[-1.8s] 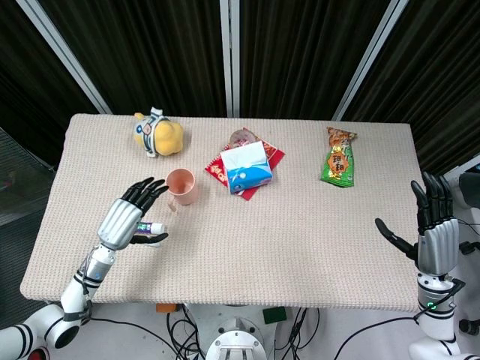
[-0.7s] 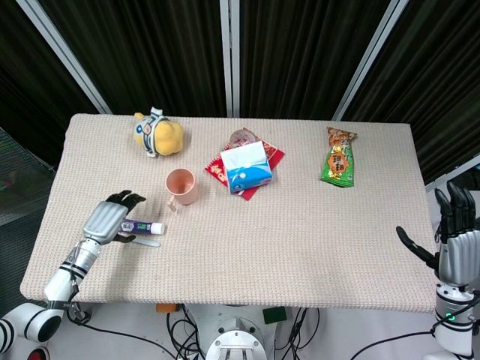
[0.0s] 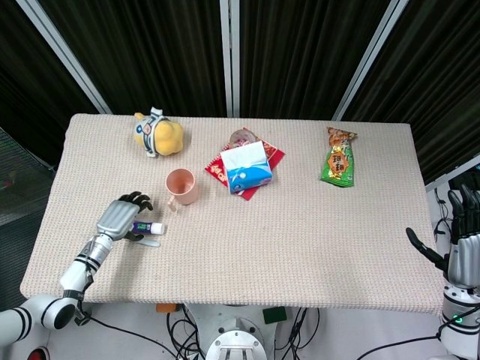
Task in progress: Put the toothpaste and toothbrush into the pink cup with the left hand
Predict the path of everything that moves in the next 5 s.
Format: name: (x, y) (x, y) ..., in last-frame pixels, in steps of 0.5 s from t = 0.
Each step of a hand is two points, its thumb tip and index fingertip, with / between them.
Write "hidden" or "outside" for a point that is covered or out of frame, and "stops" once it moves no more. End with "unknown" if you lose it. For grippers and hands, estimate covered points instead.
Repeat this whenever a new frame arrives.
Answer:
purple toothpaste tube with white cap: (141, 227) (142, 227) (142, 225) (134, 218) (125, 203) (136, 173) (161, 156) (175, 158) (177, 166) (180, 176) (180, 181)
left robot hand: (143, 236)/(151, 209) (148, 233)/(155, 214) (148, 231)/(152, 220) (140, 223)/(142, 211) (130, 208)/(127, 195) (140, 179)/(134, 164) (164, 161)/(156, 145) (178, 160)/(170, 144) (181, 169)/(173, 154) (183, 182)/(177, 166) (184, 186)/(180, 169)

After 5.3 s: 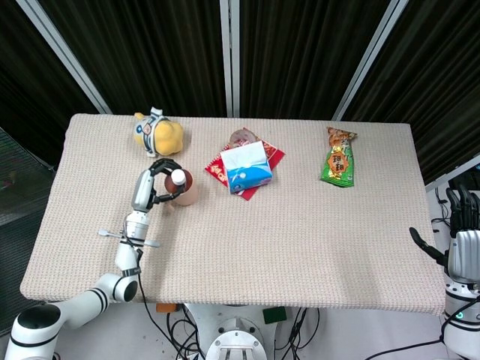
left robot hand: (183, 187)/(181, 169) (183, 188)/(179, 171) (183, 188)/(183, 172) (178, 184)/(177, 164) (161, 185)/(160, 163) (124, 213)/(129, 190) (131, 244)/(138, 227) (138, 245)/(142, 234) (139, 245)/(141, 236) (138, 244)/(139, 238) (133, 236)/(133, 230)
right robot hand: (411, 229)/(449, 189) (414, 229)/(451, 191) (414, 229)/(451, 191) (415, 228)/(453, 191) (417, 228)/(457, 190) (422, 227)/(464, 190) (419, 228)/(461, 191) (421, 229)/(462, 191) (420, 228)/(461, 191) stops

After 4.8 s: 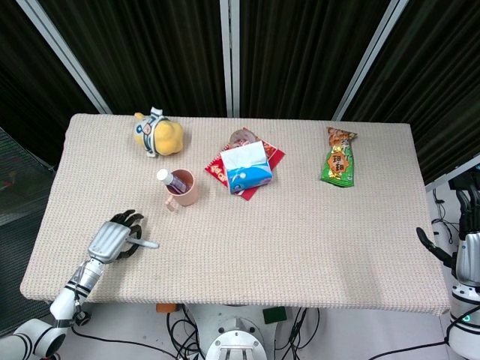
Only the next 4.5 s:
pale blue toothbrush: (131, 240) (119, 224) (100, 203) (107, 162) (160, 153) (179, 160) (186, 165) (184, 167) (188, 173) (184, 174)
left robot hand: (138, 244)/(138, 238) (127, 227)/(127, 220) (106, 203)/(104, 196) (109, 164)/(110, 156) (161, 154)/(162, 146) (180, 160)/(181, 154) (187, 165)/(188, 159) (186, 166)/(187, 160) (184, 168)/(187, 158) (173, 164)/(175, 146)

